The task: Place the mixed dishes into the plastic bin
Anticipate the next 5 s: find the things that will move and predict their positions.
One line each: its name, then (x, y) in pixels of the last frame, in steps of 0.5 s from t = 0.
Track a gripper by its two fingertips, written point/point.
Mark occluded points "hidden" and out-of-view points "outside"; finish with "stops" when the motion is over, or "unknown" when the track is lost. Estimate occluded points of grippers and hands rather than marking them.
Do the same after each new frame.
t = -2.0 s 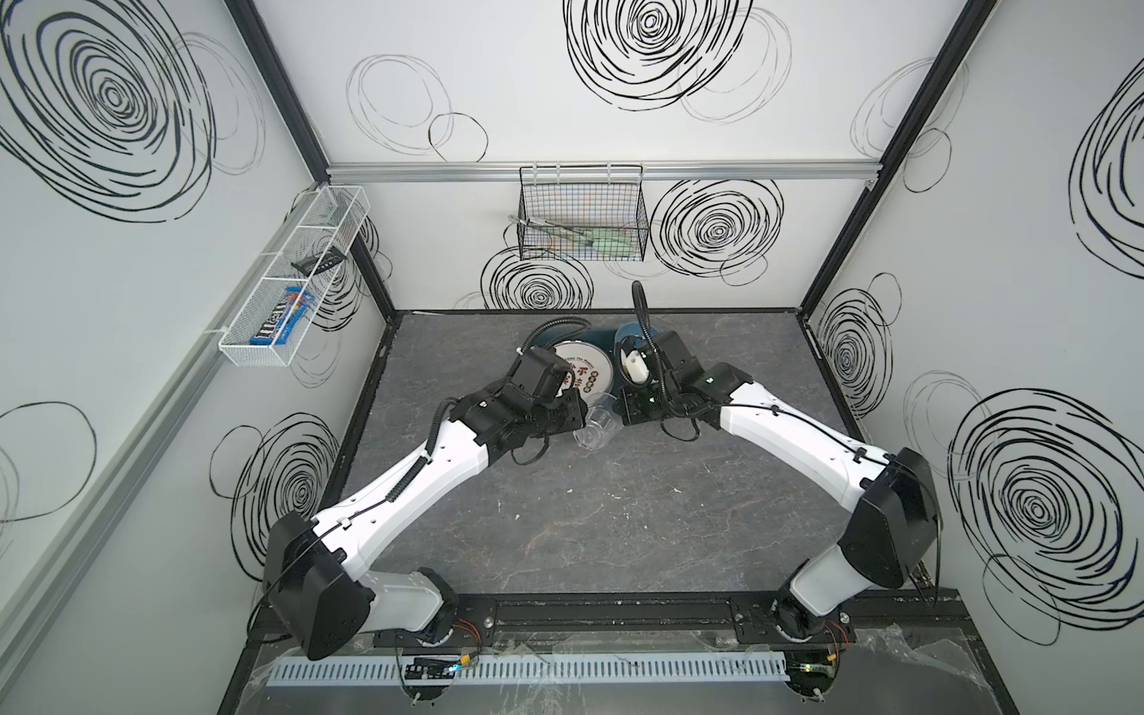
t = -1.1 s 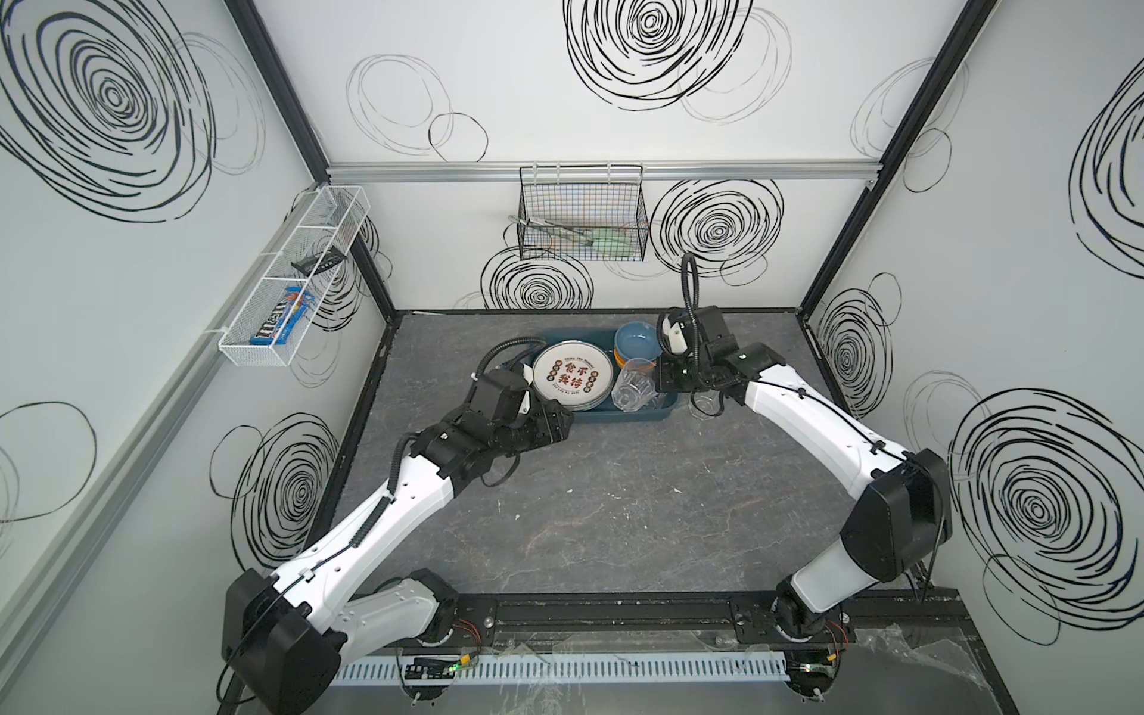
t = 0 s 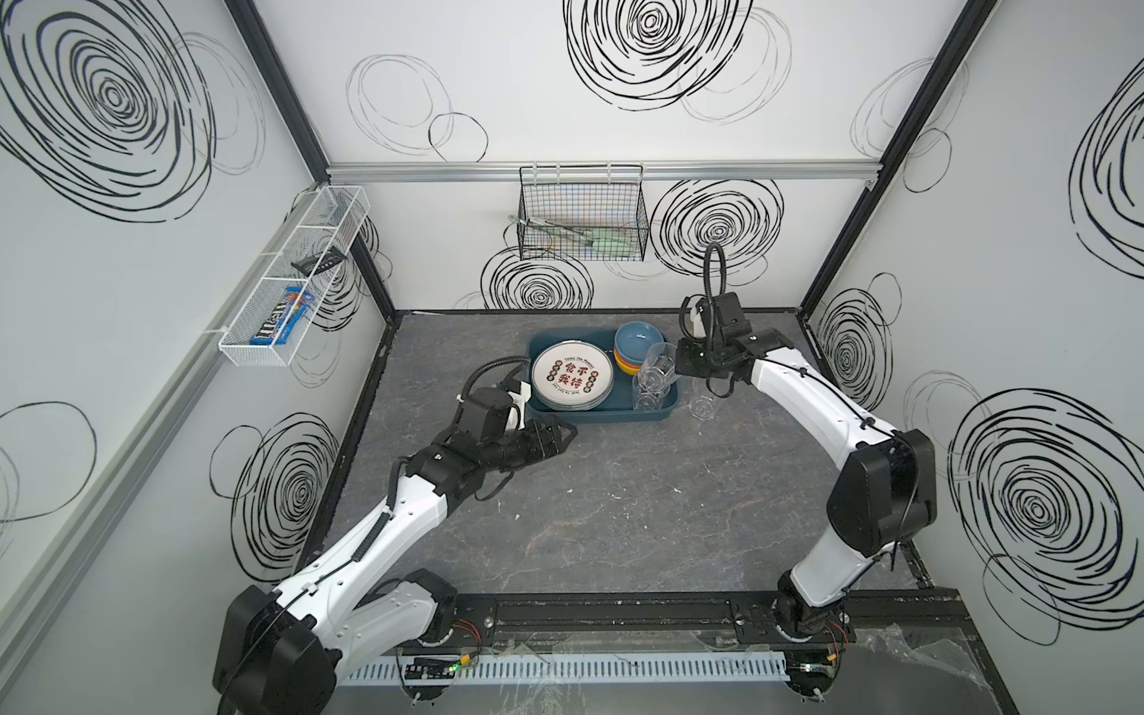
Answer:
robot's left gripper: (547, 443)/(576, 431) (548, 442)/(577, 430) (546, 442)/(575, 430) (545, 445)/(573, 432) (544, 446)/(572, 433) (543, 447)/(571, 433) (543, 446)/(571, 433) (545, 449)/(574, 437) (574, 452)/(606, 448) (602, 459)/(637, 462) (601, 454)/(637, 458)
robot's right gripper: (679, 359)/(681, 359) (676, 356)/(678, 356) (676, 355)/(678, 356) (677, 360)/(679, 360) (673, 367)/(674, 368) (665, 367)/(672, 368) (661, 364)/(672, 366) (669, 354)/(683, 356) (707, 367)/(726, 373) (737, 374)/(757, 388) (727, 387)/(745, 400)

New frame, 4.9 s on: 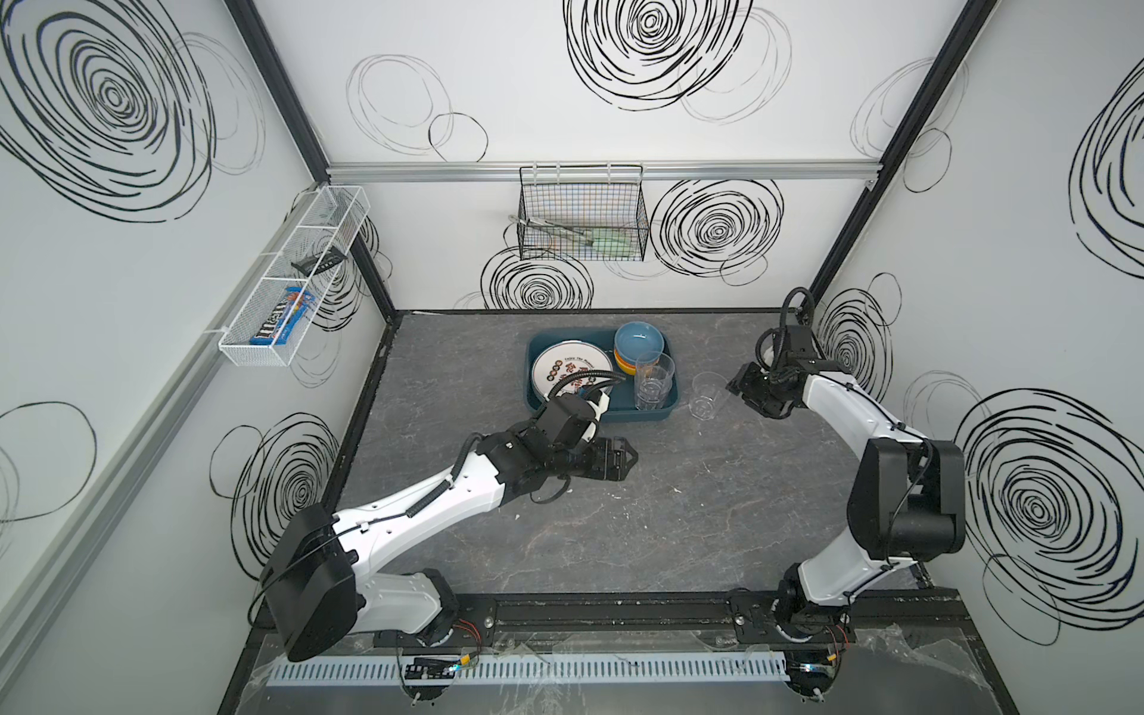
clear plastic cup: (704, 399) (704, 399) (704, 399) (704, 399) (704, 399) (701, 390) (699, 370) (693, 352) (673, 343) (658, 351) (656, 355)
robot's left gripper: (601, 454)/(637, 458) (601, 453)/(637, 457) (599, 453)/(635, 457) (597, 455)/(632, 459) (592, 456)/(627, 458) (581, 452)/(616, 453) (568, 445)/(603, 444) (559, 440)/(593, 437) stops
robot's right gripper: (728, 386)/(747, 399) (723, 387)/(738, 399) (719, 392)/(730, 400) (718, 395)/(726, 400) (724, 399)/(726, 400) (725, 394)/(726, 394) (721, 370)/(723, 371) (719, 351)/(721, 351) (698, 337)/(699, 337) (677, 346)/(679, 346) (679, 347)/(680, 347)

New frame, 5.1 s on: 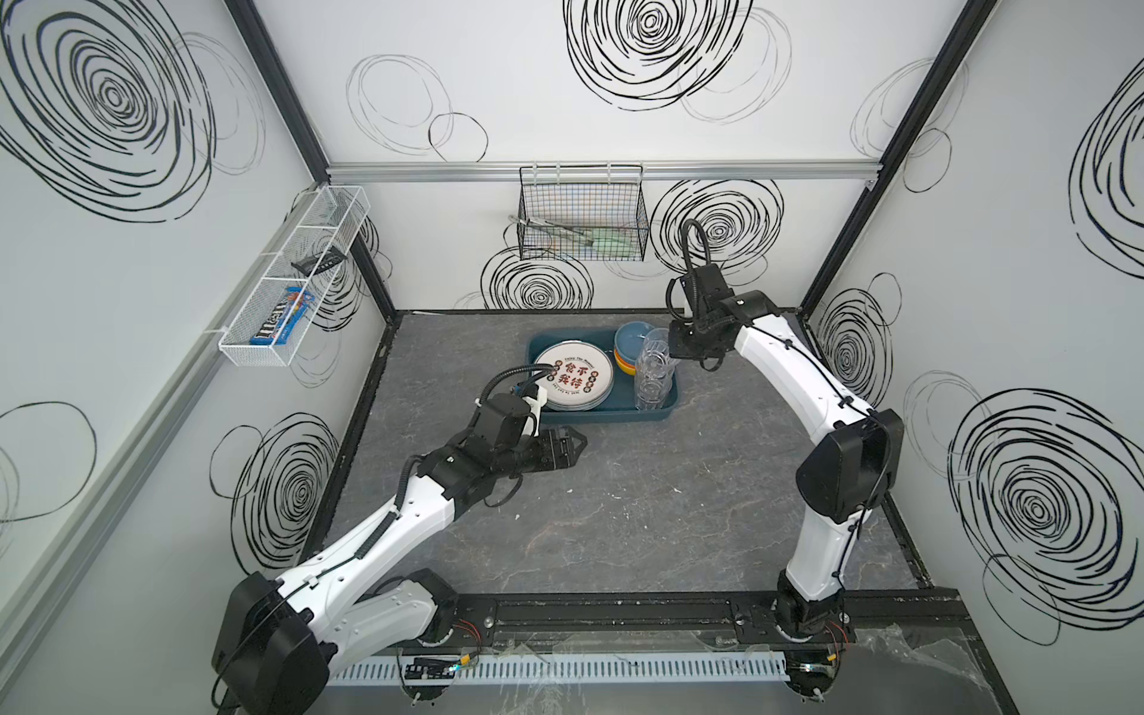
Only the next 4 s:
robot's left gripper: (553, 445)/(586, 441) (553, 448)/(585, 444) (552, 449)/(584, 444) (549, 446)/(582, 441) (523, 432)/(561, 423) (465, 402)/(507, 390) (426, 415)/(471, 403) (425, 418)/(469, 408) (438, 410)/(483, 404)
robot's right gripper: (678, 347)/(680, 347) (676, 353)/(678, 353) (668, 357)/(680, 358) (669, 342)/(687, 344) (687, 359)/(717, 363) (727, 366)/(772, 381) (773, 391)/(816, 414) (764, 406)/(807, 425) (750, 411)/(792, 420)

